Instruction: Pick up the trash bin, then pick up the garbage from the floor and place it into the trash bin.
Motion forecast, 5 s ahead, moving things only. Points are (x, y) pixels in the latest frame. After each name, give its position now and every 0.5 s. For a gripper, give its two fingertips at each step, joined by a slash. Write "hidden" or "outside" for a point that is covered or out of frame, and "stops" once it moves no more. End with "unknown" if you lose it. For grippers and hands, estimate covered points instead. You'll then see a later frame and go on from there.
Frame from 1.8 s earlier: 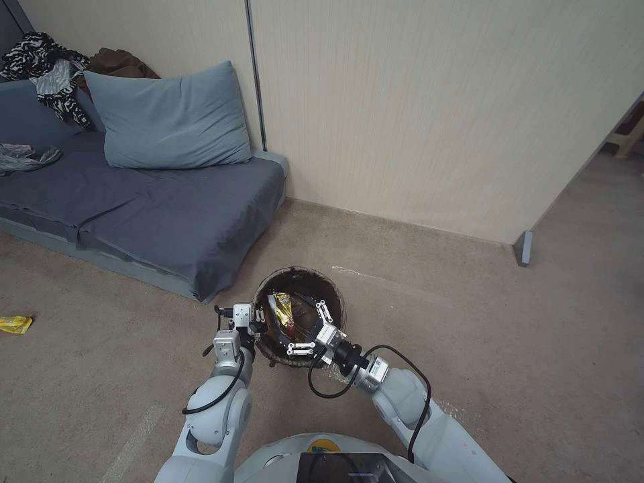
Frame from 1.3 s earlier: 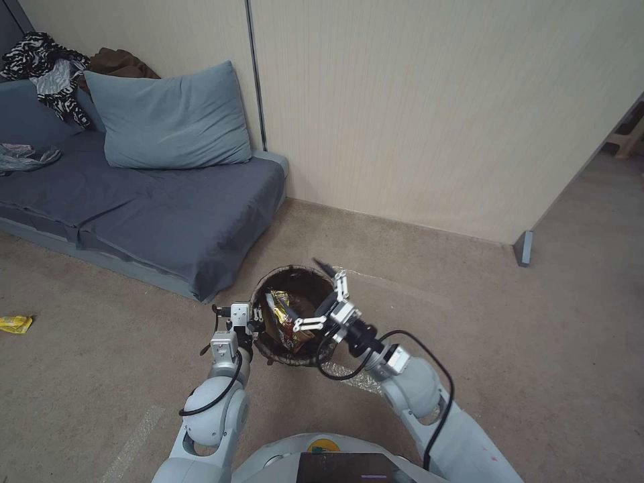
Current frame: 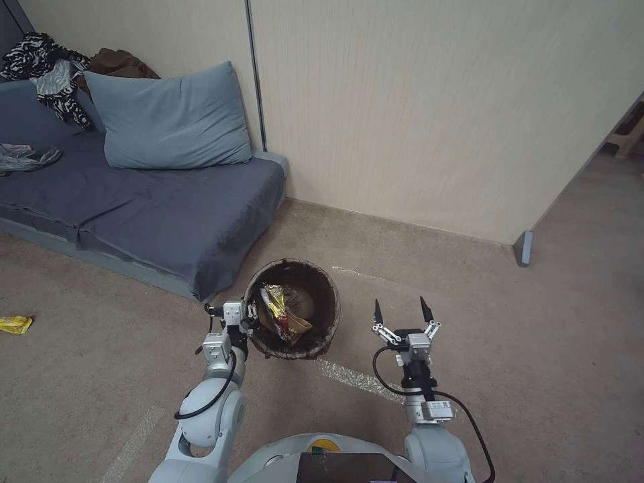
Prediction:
small red wrapper: hidden hidden (64, 333) (116, 299) (182, 265) (240, 244) (294, 242) (349, 240) (362, 239) (362, 242) (361, 246)
long yellow wrapper: (4, 324) (45, 300) (85, 275) (152, 243) (217, 220) (276, 209) (335, 213) (395, 218) (407, 218) (408, 221) (408, 224)
clear plastic bottle with green label: hidden hidden hidden (6, 377) (91, 312) (161, 272) (220, 255) (279, 239) (292, 235) (292, 238) (291, 242)
robot's right gripper: (419, 298)/(377, 300) (421, 294)/(379, 296) (418, 290)/(376, 291) (416, 289)/(375, 291) (414, 287)/(373, 289) (413, 287)/(373, 289) (413, 286)/(373, 289) (414, 286)/(373, 289) (416, 286)/(375, 288) (423, 286)/(381, 286) (424, 286)/(382, 286)

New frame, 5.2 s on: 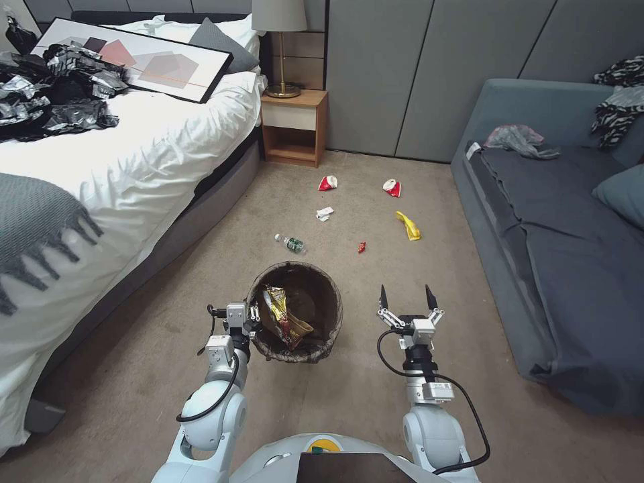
small red wrapper: (361, 248) (370, 283) (378, 325) (386, 367) stops
long yellow wrapper: (409, 225) (424, 257) (439, 291) (455, 326) stops
clear plastic bottle with green label: (291, 244) hidden hidden (280, 360) stops
robot's right gripper: (425, 286)/(383, 286) (424, 285)/(383, 286) (424, 285)/(382, 286) (422, 281)/(380, 284) (424, 283)/(382, 284) (427, 308)/(388, 304) (412, 347)/(377, 344) (406, 366)/(372, 363) (405, 366)/(373, 363) stops

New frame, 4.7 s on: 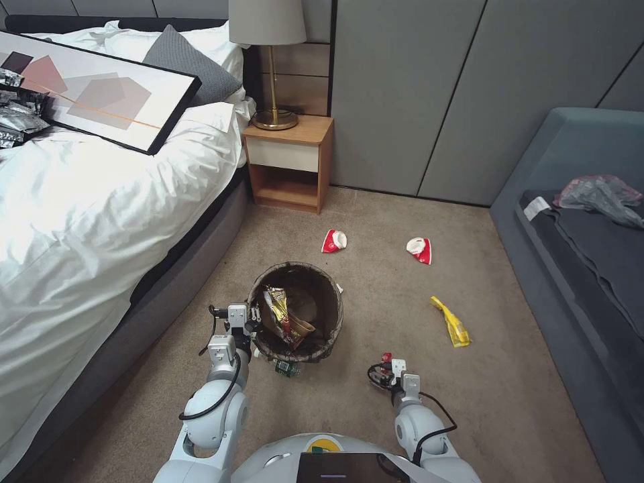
dark round trash bin: (295, 312) (295, 312) (295, 312) (294, 312) (294, 312) (295, 313) (299, 317) (305, 320) stops
gold foil wrapper: (279, 312) (279, 312) (279, 312) (278, 312) (278, 312) (279, 313) (283, 315) (288, 318) stops
small red wrapper: (385, 363) (385, 363) (386, 363) (387, 360) (387, 345) (388, 330) (357, 279) (308, 309) (288, 325) (289, 332) (290, 340)
robot's left gripper: (256, 294)/(258, 294) (256, 294)/(258, 294) (256, 294)/(257, 294) (255, 294)/(257, 294) (255, 294)/(257, 294) (255, 293)/(257, 293) (259, 297)/(261, 297) (268, 300)/(270, 300) stops
robot's right gripper: (403, 370)/(371, 367) (402, 366)/(371, 364) (398, 367)/(376, 365) (390, 366)/(385, 366) (389, 365)/(388, 365) (389, 348)/(389, 348) (359, 269)/(359, 269) (295, 312)/(295, 312) (286, 330)/(284, 334) (297, 318)/(279, 343) (312, 303)/(282, 340)

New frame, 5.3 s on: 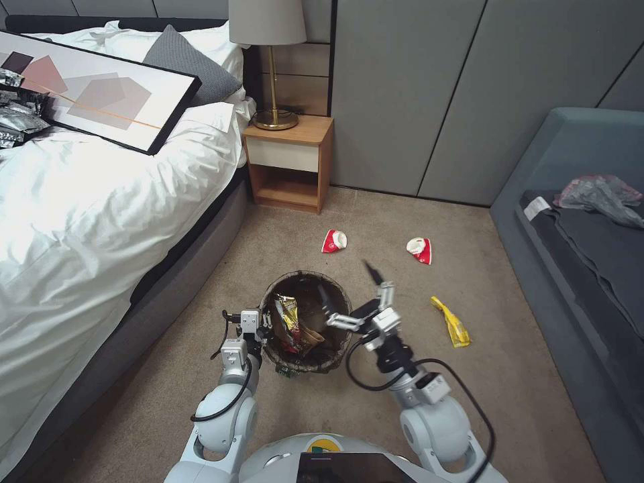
long yellow wrapper: (453, 323) (453, 323) (453, 323) (453, 323) (454, 325) (465, 352) (475, 377) stops
clear plastic bottle with green label: (280, 364) (280, 364) (280, 364) (280, 364) (280, 367) (277, 401) (274, 427) stops
robot's right gripper: (318, 295)/(286, 330) (378, 260)/(335, 279) (447, 308)/(404, 304) (448, 311)/(405, 307) (448, 308)/(406, 304) (448, 306)/(406, 302) (449, 304)/(406, 300) (465, 302)/(420, 300) (486, 323)/(445, 327) (488, 359)/(452, 364) (495, 369)/(461, 373)

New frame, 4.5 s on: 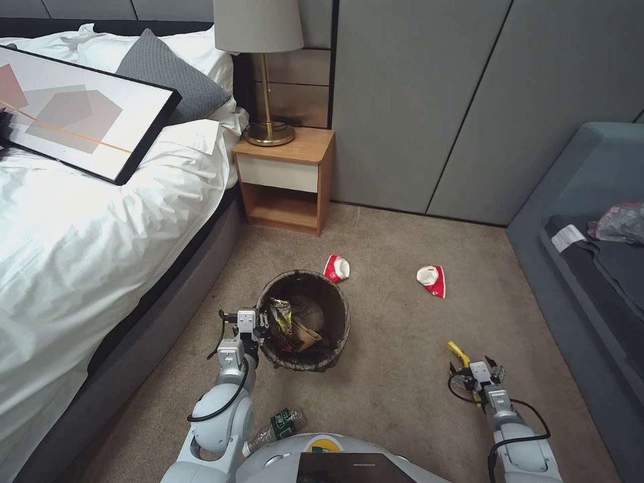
dark round trash bin: (303, 320) (303, 321) (304, 322) (304, 322) (304, 323) (306, 324) (309, 325) (311, 327) stops
small red wrapper: (285, 344) (285, 345) (286, 346) (286, 346) (286, 347) (288, 348) (291, 350) (293, 351) stops
long yellow wrapper: (475, 377) (475, 377) (474, 376) (474, 375) (470, 356) (446, 338) (390, 331) (335, 324) (302, 320) (313, 323) (317, 329)
robot's left gripper: (265, 300)/(267, 300) (265, 301)/(267, 301) (265, 301)/(267, 301) (265, 301)/(267, 301) (266, 302)/(268, 302) (266, 303)/(268, 303) (269, 304)/(271, 304) (275, 305)/(276, 305) stops
robot's right gripper: (488, 359)/(452, 364) (495, 369)/(461, 373) (491, 370)/(463, 373) (477, 369)/(467, 370) (472, 369)/(472, 369) (455, 310)/(455, 310) (356, 278)/(356, 278) (304, 310)/(304, 310) (298, 318)/(296, 320) (309, 305)/(290, 326) (336, 279)/(302, 308)

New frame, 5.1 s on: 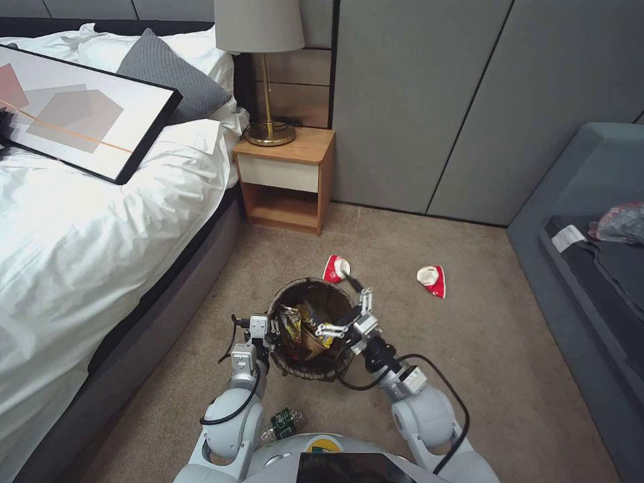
robot's right gripper: (345, 271)/(308, 298) (409, 272)/(367, 284) (446, 294)/(402, 295) (460, 309)/(417, 304) (462, 305)/(419, 301) (463, 303)/(420, 299) (463, 298)/(419, 296) (479, 284)/(434, 282) (479, 271)/(437, 268) (458, 281)/(425, 279) (457, 293)/(426, 292)

